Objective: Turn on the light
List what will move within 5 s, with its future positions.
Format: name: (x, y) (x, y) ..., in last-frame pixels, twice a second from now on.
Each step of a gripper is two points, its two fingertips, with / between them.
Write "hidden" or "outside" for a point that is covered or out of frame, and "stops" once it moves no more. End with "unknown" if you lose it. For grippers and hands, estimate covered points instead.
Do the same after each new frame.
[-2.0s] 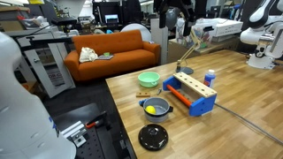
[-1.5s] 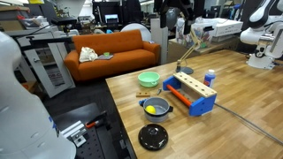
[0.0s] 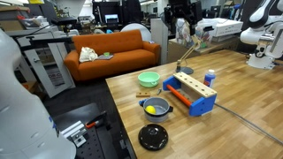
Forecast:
gripper: (193, 34)/(175, 34) (177, 35)/(163, 35) (176, 40)/(163, 40) (176, 40)/(163, 40) (177, 41)/(165, 41) (177, 46)/(167, 48) (178, 46)/(168, 48) (178, 47)/(168, 49) (181, 52)/(171, 54) (181, 56)/(171, 57) (181, 56)/(171, 56)

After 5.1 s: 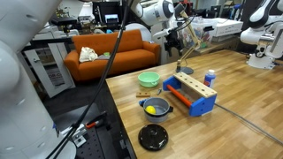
gripper: (181, 56)/(171, 57) (183, 58)/(174, 58) (188, 66)/(179, 65) (188, 67)/(179, 66) (188, 67)/(179, 66) (185, 70)/(177, 69) (182, 75)/(178, 74) (181, 78)/(181, 78) (182, 79)/(182, 79) (182, 80)/(182, 80) (183, 77)/(183, 77)

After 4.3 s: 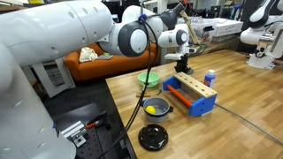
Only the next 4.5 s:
gripper: (182, 80)/(182, 80) (183, 78)/(182, 78) (182, 79)/(181, 79) (182, 80)/(181, 80) (183, 74)/(183, 74) (183, 66)/(183, 66) (185, 59)/(185, 59) (184, 55)/(184, 55) (184, 52)/(184, 52) (185, 52)/(184, 52)

